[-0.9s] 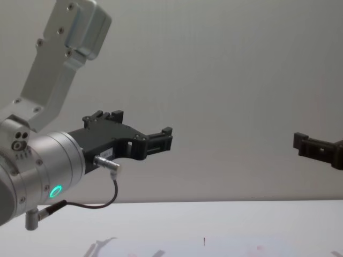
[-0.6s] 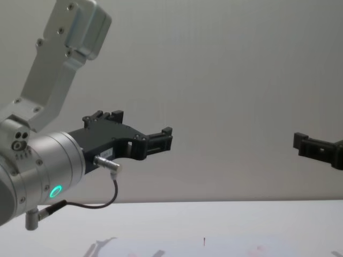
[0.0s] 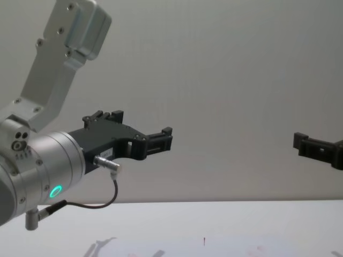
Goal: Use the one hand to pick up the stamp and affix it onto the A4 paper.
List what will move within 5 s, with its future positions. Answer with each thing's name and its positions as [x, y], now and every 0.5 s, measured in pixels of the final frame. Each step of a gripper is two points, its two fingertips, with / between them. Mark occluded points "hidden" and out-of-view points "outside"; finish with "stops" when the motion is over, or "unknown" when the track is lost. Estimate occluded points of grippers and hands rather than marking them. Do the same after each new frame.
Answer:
wooden block stamp: hidden hidden hidden hidden hidden hidden hidden hidden [342, 245] [315, 228] [297, 250]
right gripper: [297, 140]/[342, 125] [297, 140]/[342, 125] [320, 165]/[342, 150] outside outside outside outside outside outside [315, 235]/[332, 228] outside

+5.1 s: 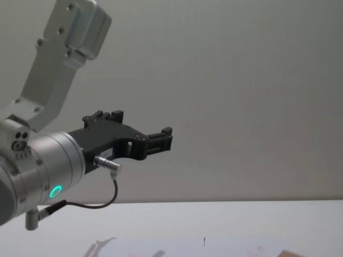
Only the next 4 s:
wooden block stamp: [295, 256] hidden hidden [283, 213] [325, 214] [342, 231] [342, 236] hidden hidden
white A4 paper: [196, 250] [191, 249] [186, 247] stops
right gripper: outside outside outside [289, 224]/[306, 217] [325, 218]/[341, 212] outside outside outside outside

